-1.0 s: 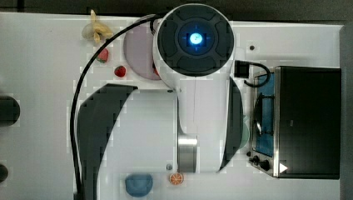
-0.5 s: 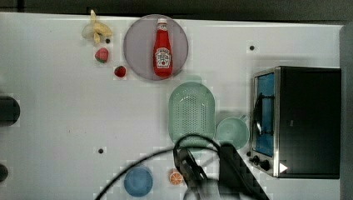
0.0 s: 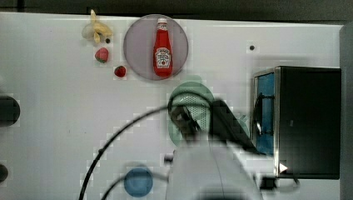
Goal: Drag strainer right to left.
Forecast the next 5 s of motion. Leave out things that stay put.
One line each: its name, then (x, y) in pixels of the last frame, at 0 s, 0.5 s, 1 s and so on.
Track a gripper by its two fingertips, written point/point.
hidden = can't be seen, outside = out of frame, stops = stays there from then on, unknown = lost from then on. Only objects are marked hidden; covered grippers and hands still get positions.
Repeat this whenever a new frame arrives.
green oval strainer: (191, 115) (191, 115) (191, 115) (188, 116) (180, 116) (161, 115) (147, 118) (125, 118) (114, 114) (101, 114) (81, 115)
gripper: (208, 152)/(186, 117) (192, 138)/(178, 115) (180, 126)/(174, 102) (173, 128)/(171, 106) (164, 128)/(162, 105) (141, 125)/(140, 103) (127, 132)/(127, 109) (110, 127)/(112, 105) (93, 122)/(94, 100) (86, 124)/(87, 103) (63, 124)/(67, 102)

